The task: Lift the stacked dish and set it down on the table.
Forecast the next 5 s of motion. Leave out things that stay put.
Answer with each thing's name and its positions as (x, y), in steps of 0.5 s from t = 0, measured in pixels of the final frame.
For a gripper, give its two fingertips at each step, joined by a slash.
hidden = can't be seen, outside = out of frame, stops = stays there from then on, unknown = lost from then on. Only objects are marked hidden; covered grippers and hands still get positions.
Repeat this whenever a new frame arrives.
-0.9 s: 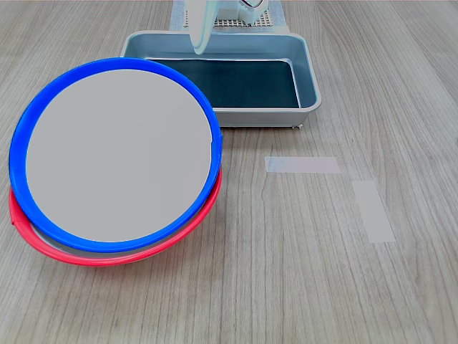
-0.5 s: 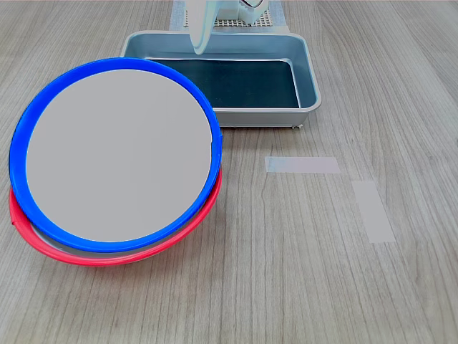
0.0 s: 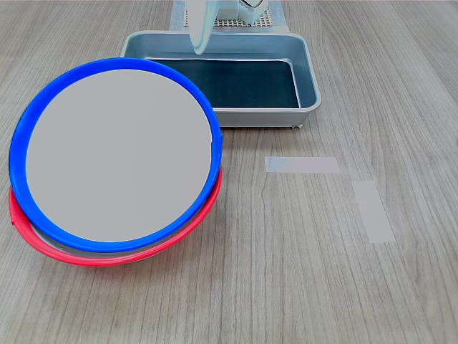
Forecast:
blue-rimmed white dish: (116, 155) (116, 155) (116, 155) (116, 155) (116, 154) (205, 149) (286, 151) (338, 183) (340, 182) (334, 176) (334, 176)
white robot gripper: (196, 47)/(199, 53) (199, 47)/(201, 54) (200, 29)/(203, 36) (144, 40)/(152, 44) (133, 82)/(142, 77) (197, 71)/(199, 68) (257, 72)/(251, 69) (298, 115)/(286, 109) (290, 126)/(278, 120) (262, 111)/(252, 109) (220, 73)/(218, 76)

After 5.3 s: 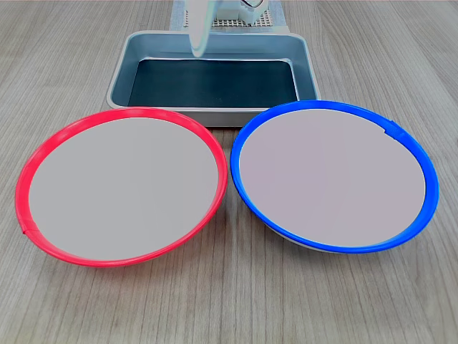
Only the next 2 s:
white robot gripper: (195, 49)/(198, 57) (211, 49)/(212, 55) (218, 48)/(218, 55) stops

